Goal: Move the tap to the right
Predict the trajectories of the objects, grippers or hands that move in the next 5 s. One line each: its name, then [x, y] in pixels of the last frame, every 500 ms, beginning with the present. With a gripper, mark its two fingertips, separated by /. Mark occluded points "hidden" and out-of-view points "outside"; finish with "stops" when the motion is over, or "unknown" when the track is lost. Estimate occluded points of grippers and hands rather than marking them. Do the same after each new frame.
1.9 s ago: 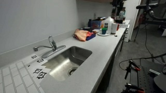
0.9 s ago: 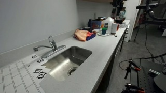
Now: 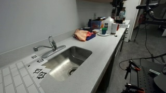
gripper: [117, 16]/[113, 14] [113, 19]/[110, 18] [104, 25]/[100, 25] [95, 31]/[91, 32] [85, 33]/[81, 36] [82, 33]/[78, 36] [82, 33]/[78, 36] [81, 35]/[77, 38] [76, 41]/[71, 45] [66, 40]/[60, 44] [61, 54]/[54, 60]

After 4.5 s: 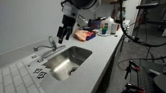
gripper: [67, 40]/[60, 43] [61, 53]/[54, 59] [60, 56]/[53, 62] [60, 56]/[53, 62] [60, 56]/[53, 62] [61, 54]/[54, 60] [57, 41]/[49, 45] [50, 37]/[40, 40] [45, 39]/[35, 42] [43, 41]/[33, 44] [43, 42]/[33, 44]

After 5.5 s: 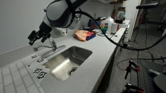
chrome tap spout: [44, 48] [44, 48] [44, 48] [44, 48] [44, 48] [44, 48] [44, 48] [44, 48] [45, 48] [46, 48] [48, 48]
gripper: [42, 42]/[31, 44] [37, 44]/[25, 47] [39, 45]/[27, 46] [46, 50]/[35, 52] [43, 48]/[32, 51] [39, 41]/[26, 44] [39, 44]/[28, 47] [39, 45]/[27, 48] [41, 46]/[29, 47] [42, 46]/[30, 47] [45, 46]/[33, 47]

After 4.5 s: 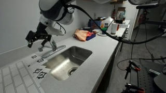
chrome tap spout: [46, 48] [48, 48] [50, 48] stops
gripper: [42, 46]/[30, 47] [45, 46]/[33, 47] [47, 46]/[36, 48] [54, 53]/[44, 57] [69, 71]/[63, 80] [64, 60]/[58, 68] [53, 48]/[45, 53] [43, 43]/[32, 47] [41, 47]/[30, 52] [41, 51]/[31, 56] [42, 51]/[31, 56]

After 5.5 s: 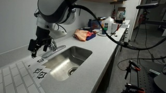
chrome tap spout: [52, 48] [55, 47] [58, 46] [60, 45] [61, 45] stops
gripper: [44, 51]/[34, 56] [50, 50]/[40, 55] [55, 49]/[46, 54] [59, 47]/[51, 52] [62, 46]/[55, 51] [62, 46]/[55, 51] [60, 44]/[52, 49] [56, 37]/[46, 40] [59, 25]/[49, 27] [71, 21]/[64, 22] [81, 18]/[75, 19]

